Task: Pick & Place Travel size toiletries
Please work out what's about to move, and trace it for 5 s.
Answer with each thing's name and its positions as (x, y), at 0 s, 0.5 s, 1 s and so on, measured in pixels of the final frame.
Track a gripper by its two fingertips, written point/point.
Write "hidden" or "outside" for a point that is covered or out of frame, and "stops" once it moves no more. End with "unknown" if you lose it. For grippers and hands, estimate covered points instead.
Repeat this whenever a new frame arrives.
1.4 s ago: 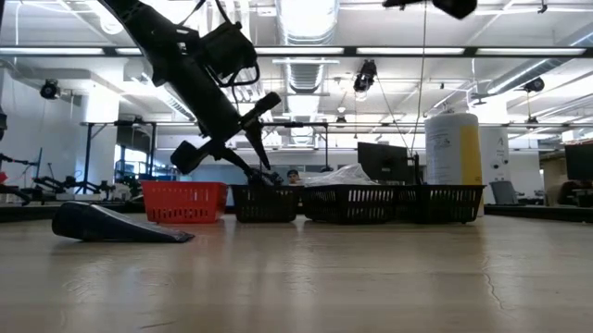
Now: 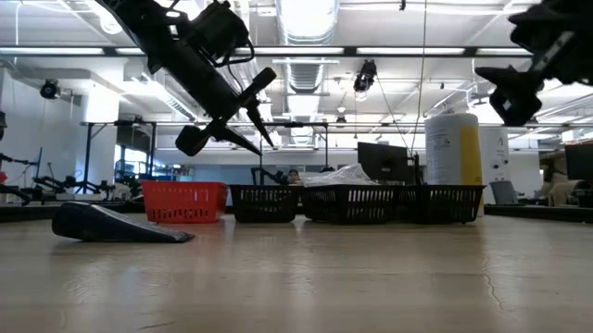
robot's left gripper: (262, 153)/(271, 145) (266, 146)/(275, 138) (270, 139)/(278, 131) (275, 132)/(282, 125) (280, 122)/(288, 115) (281, 121)/(289, 114) (282, 121)/(289, 114) (250, 123)/(255, 118) (150, 106)/(139, 94) (111, 148)/(91, 134) (102, 176)/(63, 171)
robot's right gripper: (505, 23)/(474, 71) (502, 44)/(475, 78) (489, 80)/(469, 107) (490, 77)/(466, 110) (496, 49)/(466, 92) (496, 56)/(464, 100) (493, 68)/(463, 93) (491, 70)/(465, 92) (488, 72)/(466, 92) (489, 71)/(466, 92) (492, 69)/(464, 94)

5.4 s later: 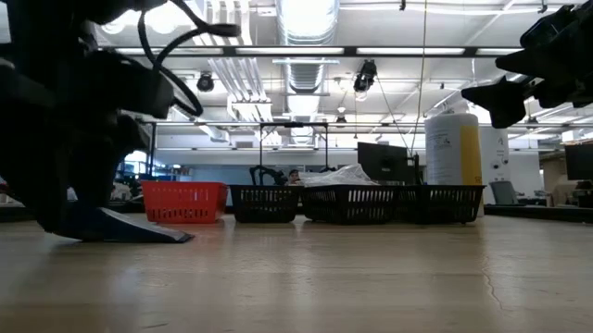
dark toiletry tube: (119, 224) (128, 221) (193, 164) (246, 141) (246, 151) (259, 166) (269, 181) (268, 198) stops
robot's left gripper: (96, 221)/(58, 227) (89, 236)/(71, 241) (165, 178)/(175, 173) (245, 151)/(258, 142) (244, 161)/(257, 153) (258, 174)/(272, 165) (257, 176)/(272, 167) (281, 143)/(296, 130) (270, 83)/(284, 77) (274, 51)/(287, 47) (273, 46)/(286, 44)

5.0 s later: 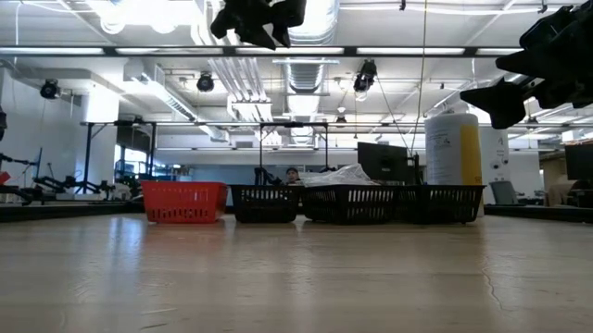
robot's left gripper: (273, 46)/(286, 44) (274, 46)/(287, 44) (278, 37)/(291, 33) (292, 42)/(305, 34) (288, 48)/(301, 40) (290, 47)/(303, 38) (292, 47)/(304, 38) (284, 55)/(292, 39) (234, 70)/(238, 53) (203, 77)/(204, 60) (192, 95)/(195, 78)

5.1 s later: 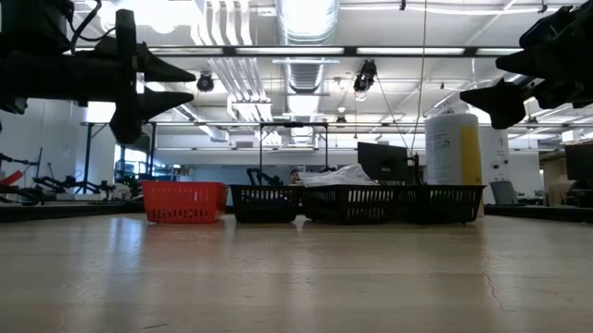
robot's left gripper: (193, 95)/(195, 78) (192, 77)/(192, 59) (193, 68)/(191, 49) (192, 78)/(191, 59) (192, 79)/(191, 60) (192, 70)/(192, 52) (190, 54)/(187, 33) (184, 41)/(177, 22) (178, 41)/(171, 22) (159, 21)/(152, 1) outside

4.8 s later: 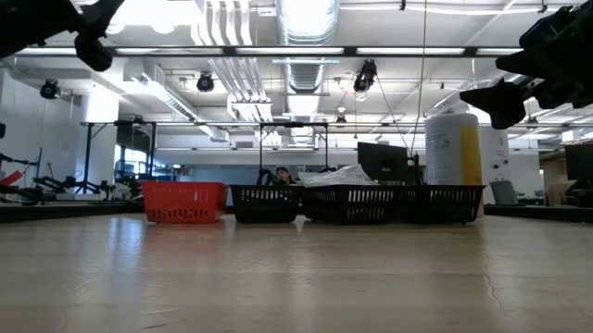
robot's left gripper: (140, 1)/outside outside (149, 37)/(144, 24) (155, 74)/(152, 63) (158, 83)/(156, 74) (158, 83)/(156, 74) (158, 83)/(156, 74) (158, 83)/(156, 74) (148, 106)/(154, 100) stops

